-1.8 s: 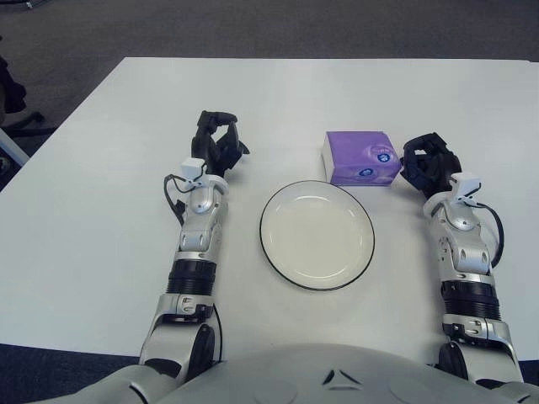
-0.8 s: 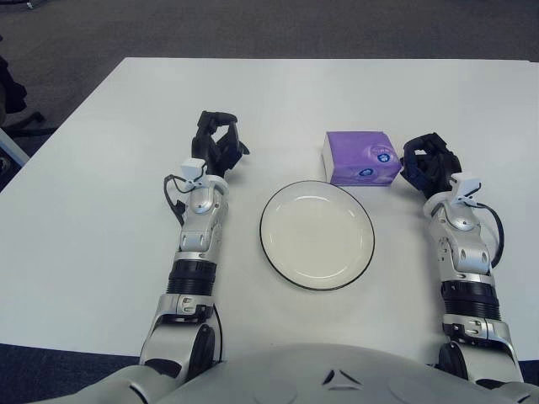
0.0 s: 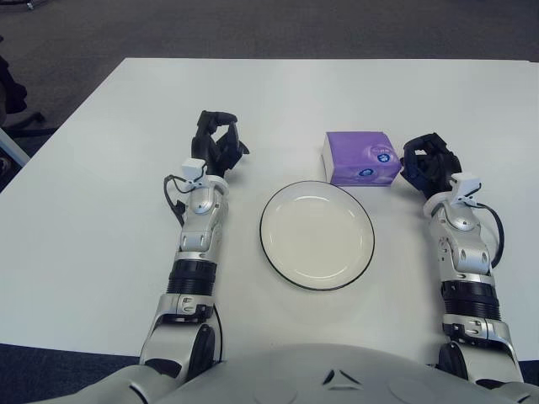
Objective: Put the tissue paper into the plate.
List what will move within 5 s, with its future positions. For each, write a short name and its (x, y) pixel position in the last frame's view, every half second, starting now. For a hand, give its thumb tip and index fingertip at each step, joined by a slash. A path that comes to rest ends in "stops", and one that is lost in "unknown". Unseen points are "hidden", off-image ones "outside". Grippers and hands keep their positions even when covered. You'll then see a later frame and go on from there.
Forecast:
right robot hand: (408, 151)/(404, 146) (404, 118)/(414, 96) (406, 80)/(419, 50) (420, 52)/(432, 28) (415, 74)/(424, 24) (394, 113)/(391, 54) (381, 140)/(368, 82) (370, 154)/(354, 103) (361, 160)/(345, 114) (355, 161)/(341, 120) (353, 162)/(339, 122)

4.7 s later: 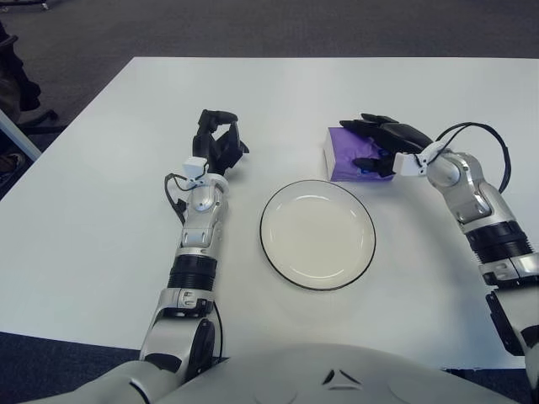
purple tissue pack: (363, 155) (363, 154) (363, 154) (369, 153) (374, 151) (382, 147) (386, 136) (373, 139) (359, 142) (348, 166) (339, 205)
right robot hand: (353, 162)/(339, 122) (353, 162)/(339, 122) (353, 166)/(341, 122) (360, 173)/(347, 120) (365, 170)/(356, 127) (375, 164)/(369, 123) (382, 155)/(378, 112) (375, 163)/(362, 115) (366, 172)/(345, 119) (363, 196)/(330, 145) (362, 231)/(317, 185)

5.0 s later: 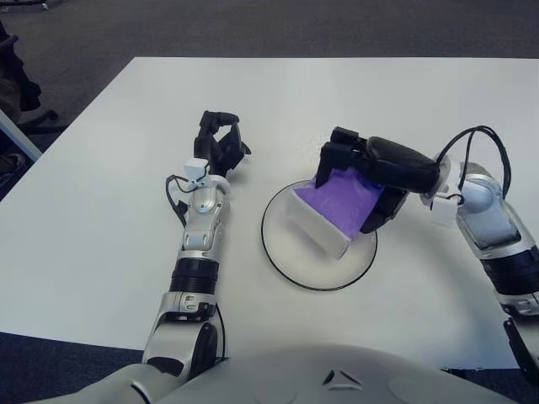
purple tissue pack: (339, 205) (331, 207) (323, 209) (322, 210) (322, 210) (322, 210) (322, 210) (321, 210) (319, 210) (316, 210) (312, 208)
right robot hand: (362, 231)/(317, 185) (354, 231)/(304, 182) (345, 231)/(291, 179) (342, 226)/(285, 155) (349, 215)/(290, 122) (388, 186)/(342, 91) (407, 159)/(394, 71) (414, 137)/(419, 74) (420, 130)/(418, 104) (417, 130)/(416, 122) (404, 137)/(405, 132)

